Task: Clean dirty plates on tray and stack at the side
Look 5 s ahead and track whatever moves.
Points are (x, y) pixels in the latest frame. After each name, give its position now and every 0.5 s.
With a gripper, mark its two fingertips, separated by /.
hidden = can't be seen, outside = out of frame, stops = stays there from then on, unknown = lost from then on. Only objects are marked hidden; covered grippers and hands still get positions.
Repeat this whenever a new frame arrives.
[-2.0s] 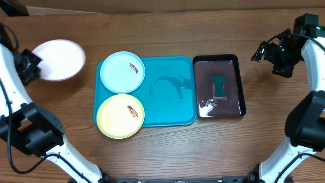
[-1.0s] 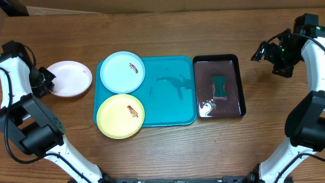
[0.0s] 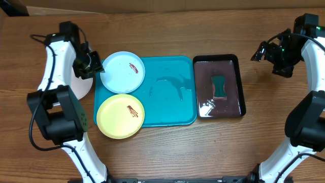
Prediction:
light blue plate: (122, 72) (126, 72) (130, 72) (140, 76) (155, 82) (160, 83) stops
robot's left gripper: (95, 76)/(104, 72) (98, 80)/(105, 77) (107, 81)/(107, 81) (131, 81)/(131, 81) (142, 87)/(142, 87) (138, 87)/(138, 87) stops
robot's right gripper: (251, 60)/(272, 72) (251, 60)/(272, 72) (251, 60)/(272, 72) (251, 60)/(272, 72) (251, 60)/(272, 72) (251, 59)/(272, 70) (245, 60)/(257, 69) (213, 84)/(229, 83) (213, 87)/(224, 87) (212, 89)/(223, 89) (213, 89)/(222, 89)

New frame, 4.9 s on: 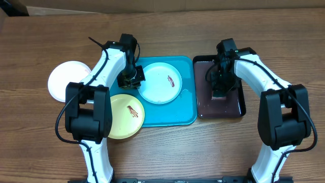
green sponge: (219, 87) (219, 87) (220, 83) (222, 79) (222, 78) (222, 78) (222, 79) (219, 76) (215, 70) (211, 63) (201, 67)
robot's left gripper: (137, 88)/(139, 87) (137, 88)/(139, 87) (137, 88)/(139, 87) (135, 85)/(140, 84) (136, 85)/(139, 84) (138, 85)/(140, 85) (139, 86)/(140, 86) (141, 86)/(142, 86) (141, 86)/(142, 86) (141, 86)/(142, 86) (146, 87)/(146, 87)
robot's right gripper: (213, 89)/(222, 89) (213, 89)/(222, 89) (219, 84)/(219, 84) (222, 77)/(222, 77) (222, 79)/(222, 79) (221, 78)/(221, 78) (218, 78)/(218, 78) (220, 72)/(221, 72) (219, 78)/(219, 78) (215, 66)/(215, 66) (176, 62)/(176, 62)

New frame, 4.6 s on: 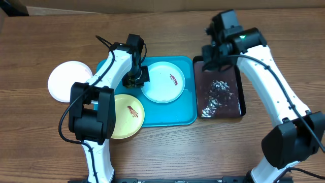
light blue plate: (162, 82) (165, 83) (167, 84) (169, 85) stops
green sponge: (211, 62) (198, 68) (186, 75) (173, 81) (172, 82) (171, 82) (172, 82) (176, 83) (179, 85) (181, 87) (171, 89)
robot's right gripper: (209, 61)/(209, 61) (173, 65)/(174, 65) (180, 73)/(180, 73) (184, 73)/(184, 73) (185, 72)/(185, 72) (182, 74)/(182, 74) (180, 77)/(180, 77) (186, 80)/(186, 80) (184, 78)/(184, 78) (183, 82)/(183, 82) (169, 91)/(169, 91)

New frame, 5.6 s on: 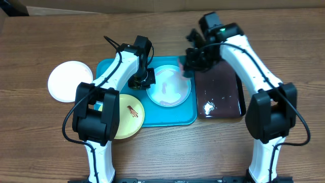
light blue plate: (169, 86) (169, 86) (169, 86) (179, 74) (191, 61) (212, 65) (225, 67) (227, 68) (228, 68) (214, 63) (190, 49)
green sponge: (186, 68) (203, 76) (218, 84) (219, 84) (219, 83) hidden hidden hidden hidden hidden (219, 83)
robot's left gripper: (146, 88)/(148, 88) (145, 88)/(150, 88) (148, 90)/(148, 90) (145, 70)/(145, 70) (162, 56)/(163, 56) (189, 63)/(189, 63) (206, 65)/(206, 65) (206, 62)/(206, 62) (206, 64)/(206, 64) (189, 61)/(189, 61) (168, 53)/(168, 53)
robot's right gripper: (186, 70)/(186, 70) (221, 80)/(221, 80) (216, 82)/(231, 82) (235, 61)/(259, 67) (260, 58)/(283, 68) stops

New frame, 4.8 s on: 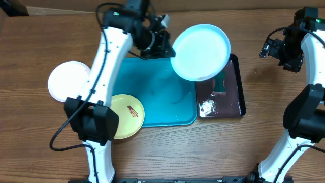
light blue plate: (201, 52) (169, 42) (108, 44) (82, 64) (66, 75) (66, 75) (69, 79) stops
yellow plate: (120, 116) (120, 116) (120, 116) (120, 116) (120, 116) (120, 116) (120, 116) (120, 116) (120, 116) (120, 116) (124, 108)
robot's left gripper: (175, 55)/(175, 55) (145, 49)/(145, 49) (87, 58)/(87, 58) (61, 82)/(61, 82) (46, 90)/(46, 90) (50, 87)/(50, 86) (50, 92)/(59, 82) (65, 90)/(74, 81) (88, 111)/(95, 107) (97, 130)/(103, 126) (101, 128)/(101, 128)

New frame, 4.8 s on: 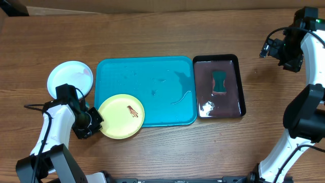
yellow plate: (120, 116) (128, 98) (139, 85) (149, 83) (150, 85) (149, 88) (149, 92) stops
green sponge: (219, 83) (219, 83) (219, 83) (219, 83) (219, 83) (219, 83) (219, 83) (219, 83) (219, 82) (221, 80) (222, 77)
robot's left gripper: (100, 129)/(101, 128) (107, 117)/(107, 117) (120, 97)/(120, 97) (129, 94)/(129, 94) (130, 96)/(130, 96) (129, 99)/(129, 99) (130, 103)/(130, 103) stops
robot's right gripper: (260, 58)/(283, 68) (260, 58)/(283, 68) (260, 58)/(283, 68) (260, 58)/(283, 68) (255, 48)/(276, 58) (243, 49)/(249, 56) (231, 48)/(247, 50) (219, 74)/(235, 74) (216, 84)/(224, 85) (221, 75)/(221, 75) (222, 77)/(222, 77)

